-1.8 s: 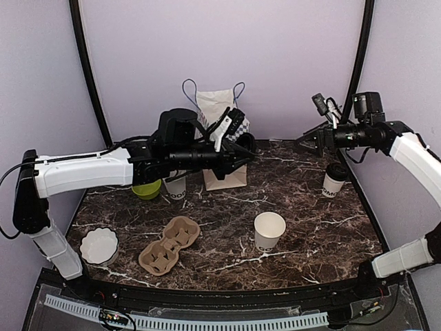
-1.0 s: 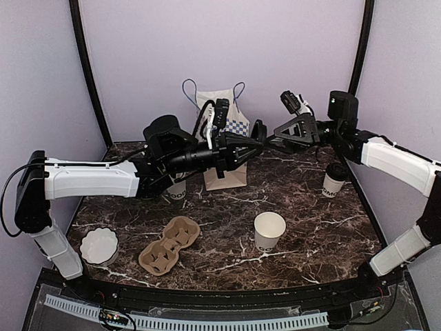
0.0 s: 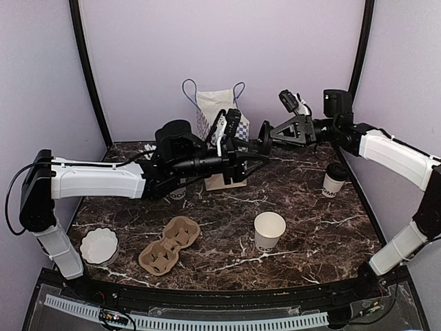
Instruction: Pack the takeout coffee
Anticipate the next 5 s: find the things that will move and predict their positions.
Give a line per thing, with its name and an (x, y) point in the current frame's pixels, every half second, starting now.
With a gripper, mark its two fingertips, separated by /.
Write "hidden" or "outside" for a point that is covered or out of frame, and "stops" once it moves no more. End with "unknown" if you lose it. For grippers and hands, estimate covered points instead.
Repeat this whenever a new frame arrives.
black cup lid: (265, 135) (279, 170) (280, 198) (277, 213) (275, 217) (273, 221) (276, 221) (272, 219) (270, 220) (268, 222) (266, 223)
robot's left gripper: (261, 149)/(267, 159) (226, 147)/(236, 164) (209, 151)/(220, 164) (207, 145)/(219, 158) (206, 145)/(218, 157) (206, 144)/(218, 157) (206, 144)/(218, 157) (206, 146)/(218, 158) (205, 144)/(217, 157) (205, 144)/(217, 157) (212, 153)/(225, 161)
robot's right gripper: (271, 135)/(265, 140) (285, 170)/(286, 159) (283, 204)/(281, 187) (280, 219)/(277, 201) (278, 224)/(275, 206) (274, 228)/(271, 211) (280, 226)/(277, 208) (273, 225)/(270, 206) (272, 226)/(269, 208) (270, 229)/(266, 207) (275, 209)/(276, 182)

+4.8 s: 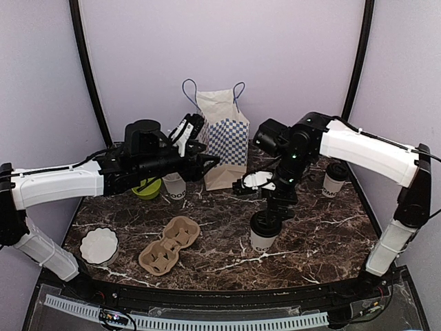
robot's left gripper: (205, 147)/(218, 159) (228, 187)/(239, 191) (238, 212)/(246, 212) (241, 220)/(247, 221) (247, 220)/(252, 220) (246, 215)/(251, 216) (244, 211)/(251, 213) (236, 216)/(246, 218) (239, 233)/(249, 234) (245, 234)/(255, 234) (245, 236)/(252, 236)
robot's right gripper: (269, 224)/(265, 197) (289, 191)/(298, 177) (284, 212)/(287, 210) (283, 215)/(285, 214) (280, 223)/(281, 222) (279, 221)/(280, 221) (278, 219)/(280, 218) (279, 215)/(281, 213) (275, 215)/(277, 213) (274, 216)/(277, 215) (274, 217)/(276, 217)

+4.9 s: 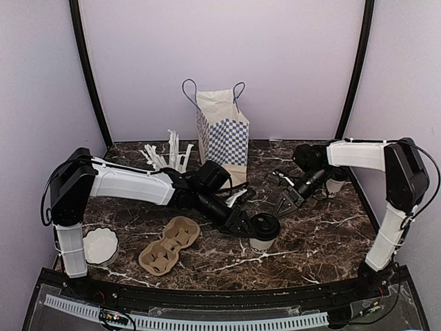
robot's left gripper: (244, 236)/(252, 236) (243, 232)/(252, 235) (244, 217)/(253, 220) (251, 209)/(258, 209) (252, 217)/(258, 217) (251, 217)/(255, 217) (251, 216)/(256, 216) (251, 216)/(256, 216) (251, 217)/(256, 217) (251, 217)/(256, 217) (247, 216)/(255, 218)
robot's right gripper: (274, 217)/(276, 217) (276, 211)/(279, 208) (283, 224)/(286, 213) (276, 232)/(280, 218) (274, 232)/(279, 219) (275, 230)/(282, 218) (273, 231)/(280, 214) (264, 229)/(269, 210) (259, 235)/(263, 212) (257, 235)/(262, 210) (263, 240)/(265, 214)

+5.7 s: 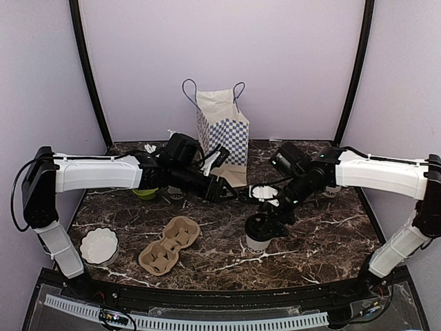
black cup lid: (260, 226) (260, 226) (266, 219) (294, 182) (315, 165) (320, 164) stops
white paper cup: (258, 234) (259, 234) (264, 228) (292, 192) (313, 175) (317, 175) stops
robot's left gripper: (226, 193)/(236, 197) (225, 193)/(236, 196) (224, 194)/(235, 197) (224, 192)/(234, 196) (223, 192)/(234, 196) (223, 192)/(234, 195) (225, 187)/(235, 190) (227, 133)/(239, 138) (204, 124)/(218, 130) (175, 128)/(191, 134) (175, 139)/(191, 145)
robot's right gripper: (261, 238)/(261, 212) (262, 237)/(262, 212) (262, 232)/(263, 212) (290, 189)/(298, 174) (311, 168)/(323, 159) (314, 165)/(326, 158) (311, 165)/(328, 156) (313, 138)/(332, 129) (269, 123)/(283, 112) (241, 112)/(256, 107) (236, 115)/(245, 112)

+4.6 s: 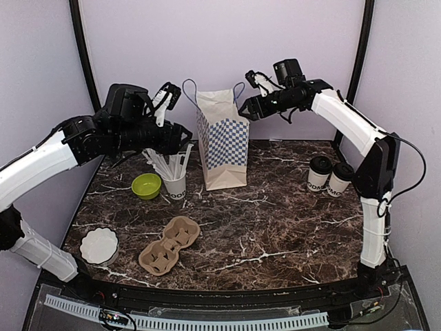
checkered paper bag: (223, 139) (224, 140) (228, 142) (236, 149) (245, 165) (252, 183) (259, 200) stops
cardboard cup carrier: (170, 246) (170, 246) (170, 246) (170, 246) (170, 246) (170, 246) (170, 246) (170, 246) (170, 246) (170, 246) (167, 236)
robot's left gripper: (175, 130)/(191, 135) (175, 140)/(190, 146) (171, 139)/(186, 144) (166, 138)/(181, 145) (146, 130)/(162, 137) (150, 170)/(163, 178) (159, 221)/(168, 227) (164, 236)/(174, 242) (164, 239)/(174, 245) (166, 242)/(175, 248) (165, 236)/(170, 240)
robot's right gripper: (239, 113)/(254, 109) (236, 116)/(244, 113) (242, 112)/(242, 112) (268, 105)/(268, 105) (275, 131)/(276, 131) (278, 156)/(278, 155) (287, 151)/(291, 133) (294, 149)/(298, 130) stops

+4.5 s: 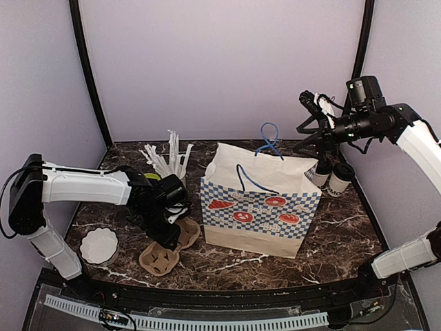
checkered paper bag: (259, 200) (259, 200) (259, 200) (259, 200) (259, 200) (258, 203) (257, 206) (255, 206) (254, 205) (254, 205) (251, 207)
cardboard cup carrier: (170, 246) (167, 235) (157, 160) (208, 102) (252, 124) (260, 151) (260, 179) (253, 192) (248, 198) (252, 205) hidden
robot's left gripper: (167, 242)/(175, 248) (164, 232)/(170, 236) (153, 156)/(159, 159) (202, 98)/(207, 102) (250, 122)/(252, 128) (261, 151)/(262, 158) (257, 174)/(258, 180) (248, 191)/(250, 198) (243, 199)/(245, 205) (244, 213)/(246, 219) (241, 221)/(245, 232)
robot's right gripper: (294, 149)/(299, 130) (294, 149)/(299, 130) (300, 139)/(307, 122) (307, 140)/(316, 128) (321, 165)/(334, 162) (314, 185)/(326, 183) (293, 184)/(302, 182) (279, 183)/(288, 181) (277, 184)/(286, 181) (281, 182)/(290, 178) (282, 182)/(290, 178)

